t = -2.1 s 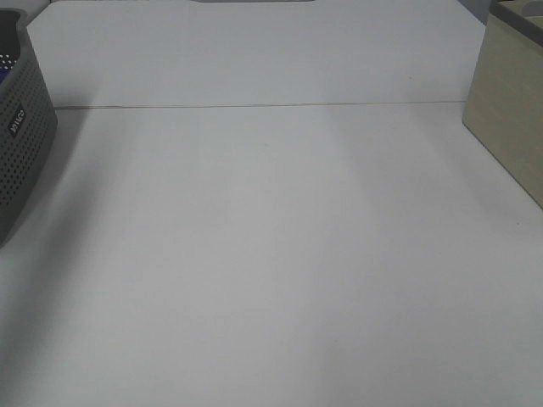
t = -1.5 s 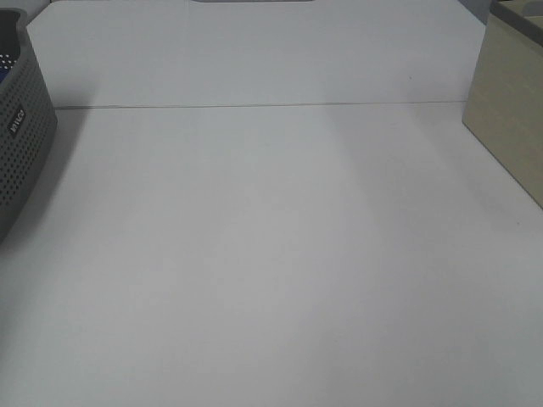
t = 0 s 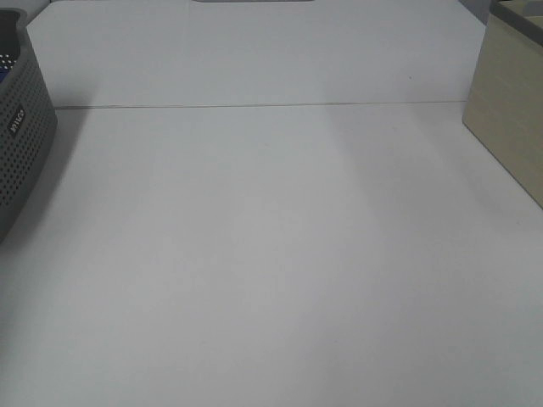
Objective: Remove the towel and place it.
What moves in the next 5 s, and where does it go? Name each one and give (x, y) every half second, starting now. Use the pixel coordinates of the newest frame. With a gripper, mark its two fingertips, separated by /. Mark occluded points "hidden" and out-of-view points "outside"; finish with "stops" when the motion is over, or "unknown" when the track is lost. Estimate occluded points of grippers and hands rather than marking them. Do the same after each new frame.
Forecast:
blue towel: (3, 75) (3, 75) (22, 77) (50, 80) (79, 83) (88, 84) (94, 84) (101, 83) (110, 93) (131, 86) (186, 69)
right gripper: outside outside outside outside (380, 137)/(391, 98) (302, 135)/(314, 95) (211, 133)/(225, 93) (150, 137)/(168, 100) (156, 127)/(164, 113) (190, 103)/(194, 96) (284, 51)/(286, 45)

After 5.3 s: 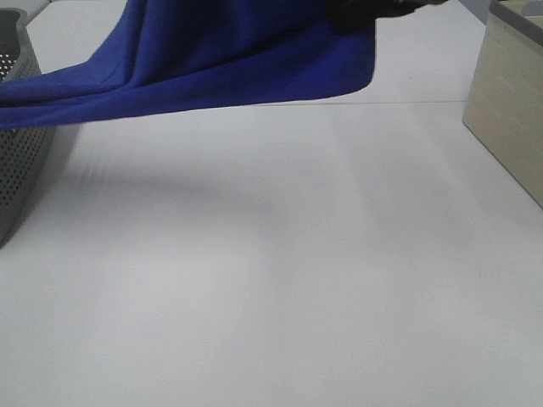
blue towel: (216, 59) (315, 107) (298, 100) (253, 91) (263, 76) (273, 61) (273, 57) (274, 58) (285, 69) (279, 71) (270, 69)

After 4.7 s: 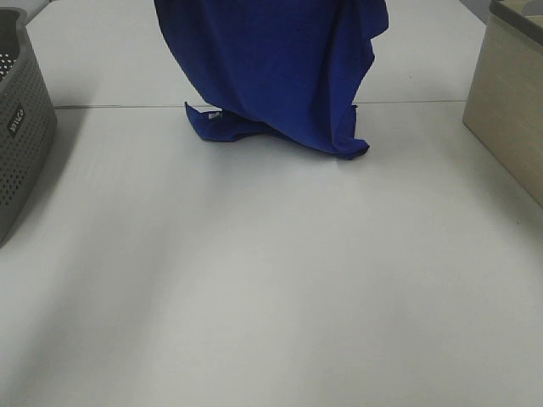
blue towel: (274, 70) (266, 69) (242, 80) (249, 121) (258, 206) (263, 267) (263, 284) (266, 285) (270, 289) stops
left gripper: outside outside outside (17, 92)/(25, 85) (27, 245)/(37, 236) outside outside outside outside outside outside
right gripper: outside outside (372, 14)/(378, 17) (398, 92)/(408, 98) (425, 211)/(435, 221) outside outside outside outside outside outside

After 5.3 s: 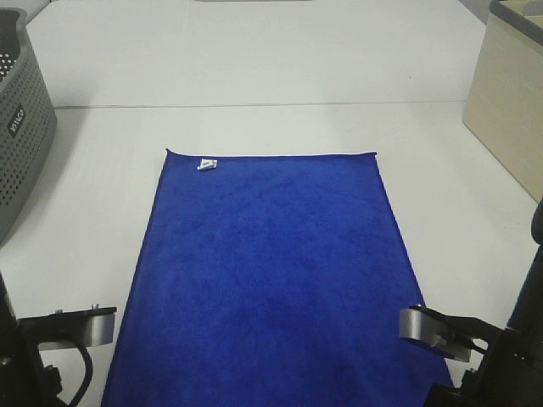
left gripper: outside outside outside outside outside outside outside (43, 225)/(84, 232) (53, 167)/(94, 167) (95, 157)/(137, 154) (123, 165)/(163, 159)
right gripper: outside outside outside outside outside outside outside (429, 196)/(476, 200) (422, 126)/(469, 136) (391, 124)/(438, 133) (374, 149)/(416, 158)

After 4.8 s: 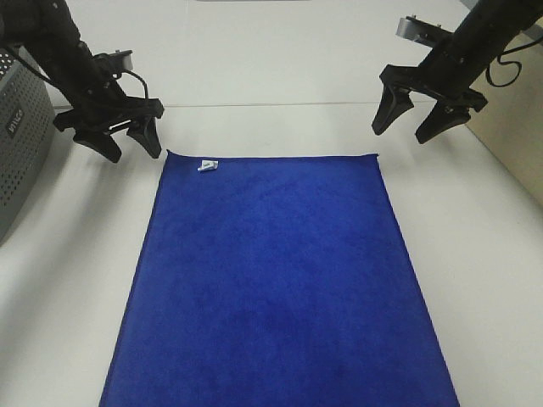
blue towel: (275, 293) (275, 293) (275, 293) (275, 293) (275, 293) (275, 292) (277, 284) (272, 264) (271, 258) stops
left gripper: (115, 161)/(156, 156) (132, 169)/(170, 162) (139, 168)/(177, 164) (164, 167)/(203, 166) (175, 167)/(206, 168) (191, 173)/(197, 171) (187, 153)/(193, 151) (187, 104)/(193, 102) (190, 94)/(196, 91) stops
right gripper: (377, 132)/(420, 141) (369, 166)/(409, 175) (359, 165)/(397, 175) (340, 163)/(379, 171) (344, 165)/(371, 169) (358, 169)/(363, 171) (356, 141)/(361, 142) (356, 102)/(361, 104) (357, 79)/(361, 81) (353, 83)/(357, 86) (350, 87)/(354, 90)

